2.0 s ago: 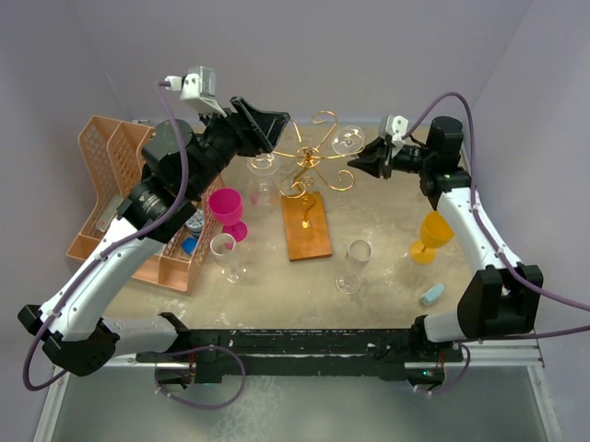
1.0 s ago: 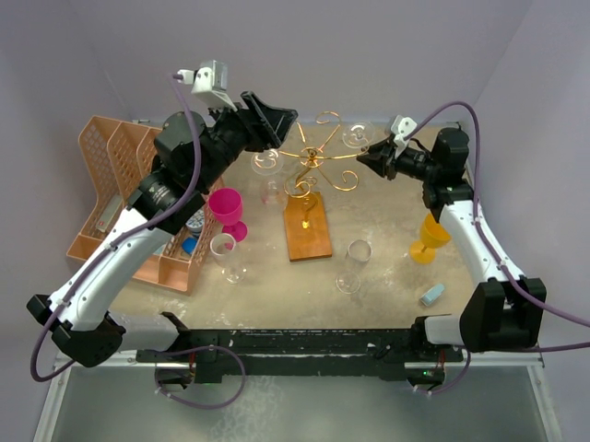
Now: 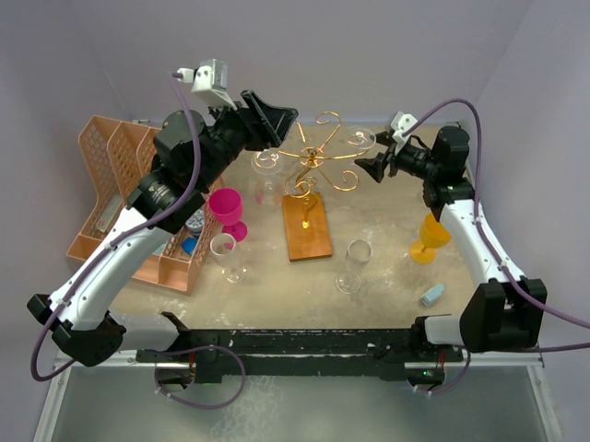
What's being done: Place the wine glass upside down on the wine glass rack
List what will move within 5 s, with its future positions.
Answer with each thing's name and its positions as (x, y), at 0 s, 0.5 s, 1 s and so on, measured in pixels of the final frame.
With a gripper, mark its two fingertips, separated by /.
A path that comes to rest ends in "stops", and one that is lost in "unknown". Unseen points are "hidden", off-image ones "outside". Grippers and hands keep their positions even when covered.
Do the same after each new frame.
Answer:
yellow wine glass: (431, 237) (431, 237) (431, 237) (431, 237) (431, 237) (431, 227) (439, 191) (450, 145) (425, 140) (412, 143) (407, 141)
robot's left gripper: (274, 111)/(295, 110) (267, 116)/(288, 117) (242, 138)/(262, 140) (230, 156)/(251, 158) (230, 155)/(251, 158) (234, 155)/(255, 158) (242, 146)/(263, 149) (275, 132)/(289, 134) (342, 147)/(354, 145) (352, 130)/(358, 121) (359, 125)/(364, 114)
robot's right gripper: (356, 159)/(370, 138) (370, 163)/(387, 153) (413, 156)/(431, 163) (455, 185)/(466, 203) (434, 198)/(444, 215) (433, 211)/(433, 212) (440, 188)/(440, 188) (471, 140)/(471, 140) (434, 151)/(434, 151) (426, 159)/(426, 159) (417, 158)/(417, 158)

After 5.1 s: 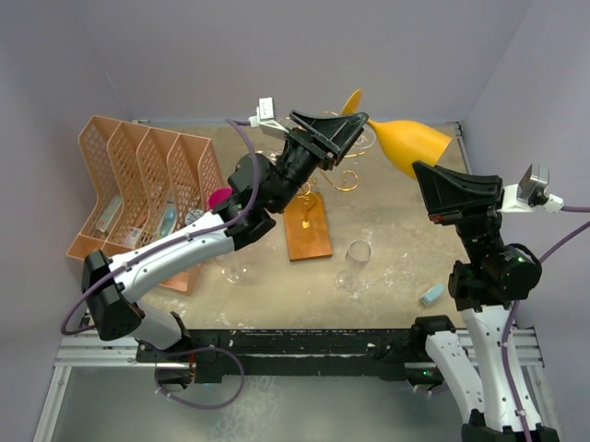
yellow wine glass: (406, 140) (402, 139) (397, 141) (392, 132) (386, 123) (383, 118) (392, 129) (397, 122) (397, 97) (374, 78) (323, 91)
robot's left gripper: (360, 125)/(364, 114) (367, 114)/(369, 106) (370, 108)/(371, 106) (368, 104)/(369, 104) (360, 94)/(361, 94) (381, 94)/(383, 95) (402, 120)/(403, 123) (404, 115)/(407, 122) (363, 108)/(383, 130) (319, 111)/(343, 120) (280, 113)/(305, 118)
robot's right gripper: (416, 159)/(416, 159) (408, 165)/(408, 165) (400, 172)/(400, 172) (399, 173)/(401, 169) (421, 166)/(435, 155) (443, 120)/(456, 113) (417, 110)/(422, 111) (414, 107)/(414, 107) (423, 79)/(423, 79) (386, 59)/(386, 59) (325, 78)/(325, 78)

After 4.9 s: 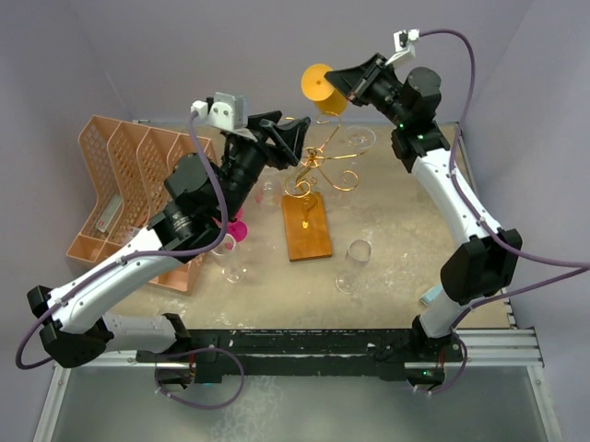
yellow wine glass: (324, 89) (315, 98) (310, 106) (308, 113) (309, 118) (312, 123) (318, 128) (326, 132) (335, 131) (331, 135) (306, 157)
robot's left gripper: (283, 111)/(308, 117) (269, 116)/(295, 120) (263, 120)/(289, 122) (252, 122)/(278, 118) (249, 124)/(274, 118) (246, 125)/(271, 118) (244, 124)/(269, 117) (240, 124)/(265, 116) stops
robot's right gripper: (329, 74)/(329, 74) (316, 87)/(316, 87) (305, 99)/(305, 99) (308, 100)/(308, 100) (308, 104)/(309, 104) (309, 106)/(309, 106) (314, 107)/(315, 107) (321, 110)/(322, 110) (340, 107)/(341, 107) (335, 98)/(337, 99) (329, 89)/(332, 90)

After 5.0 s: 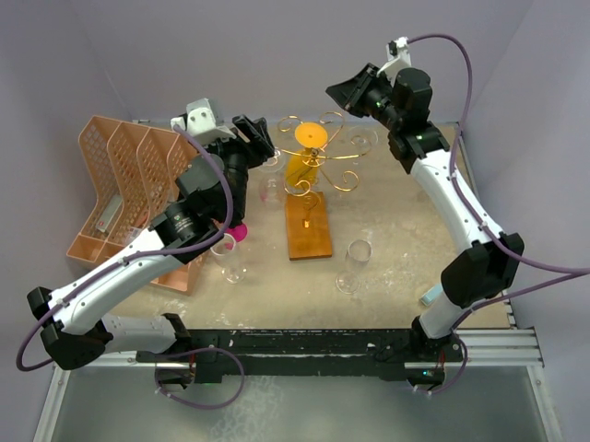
yellow wine glass: (304, 158) (312, 159) (312, 159) (312, 159) (312, 159) (312, 159) (312, 159) (305, 157) (294, 154) (297, 155) (305, 144)
robot's left gripper: (237, 126)/(262, 118) (246, 110)/(272, 104) (280, 116)/(304, 110) (286, 124)/(299, 120) (293, 128)/(307, 123) (295, 128)/(308, 124) (298, 131)/(308, 128) (303, 134)/(307, 133) (305, 127)/(306, 126) (306, 128)/(307, 127) (306, 121)/(307, 120)
robot's right gripper: (329, 89)/(332, 90) (338, 89)/(345, 90) (342, 92)/(351, 92) (329, 109)/(334, 108) (316, 125)/(321, 124) (317, 128)/(319, 128) (313, 134)/(314, 134) (312, 135)/(313, 135) (315, 131)/(315, 131) (329, 93)/(332, 93) (331, 91)/(334, 92)

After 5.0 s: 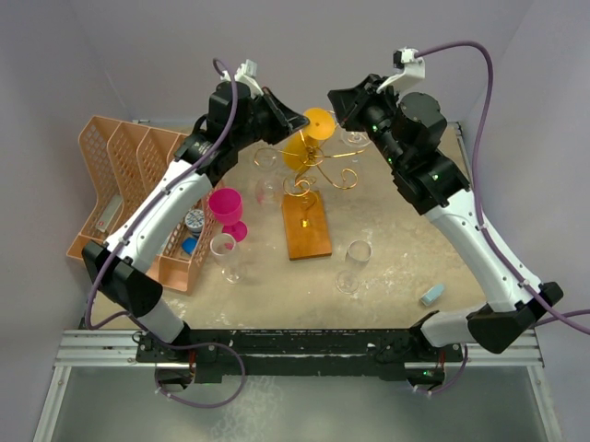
yellow wine glass: (305, 144) (314, 136) (323, 127) (311, 133) (316, 142) stops
clear champagne flute: (354, 265) (354, 265) (354, 265) (354, 265) (354, 265) (354, 265) (354, 265) (353, 263) (352, 259) (339, 249) (315, 222)
robot's left gripper: (307, 121)/(308, 120) (321, 117)/(321, 116) (329, 101)/(330, 100) (314, 102)/(315, 102) (300, 109)/(306, 104) (271, 113)/(281, 109) (221, 139)/(237, 137) (226, 152)/(242, 151) (225, 147)/(240, 146) (223, 147)/(239, 145) (215, 139)/(231, 139)
robot's right gripper: (331, 91)/(334, 92) (339, 91)/(342, 92) (341, 96)/(343, 96) (355, 115)/(365, 116) (358, 153)/(372, 155) (364, 195)/(379, 200) (363, 226)/(374, 229) (366, 244)/(377, 245) (369, 245)/(370, 245) (368, 236)/(369, 236) (346, 216)/(346, 216)

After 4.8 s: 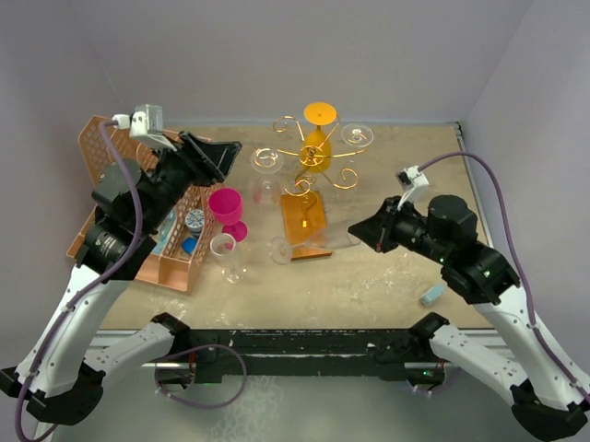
clear champagne flute: (320, 241) (305, 184) (328, 114) (334, 93) (322, 102) (309, 110) (299, 110) (283, 131) (297, 185) (298, 203) (298, 214)
robot's left gripper: (222, 143)/(238, 142) (201, 121)/(214, 126) (230, 103)/(238, 103) (271, 92)/(273, 89) (284, 79)/(285, 74) (267, 71)/(266, 69) (257, 68)/(257, 67) (245, 81)/(245, 81) (299, 150)/(300, 152) (308, 173)/(309, 175) (311, 189)/(312, 191)
robot's right gripper: (351, 226)/(351, 226) (345, 181)/(345, 181) (377, 121)/(377, 121) (379, 111)/(379, 111) (366, 119)/(366, 119) (351, 125)/(351, 125) (342, 139)/(343, 136) (357, 173)/(370, 162) (332, 189)/(340, 161) (300, 205)/(303, 180) (282, 210)/(282, 201)

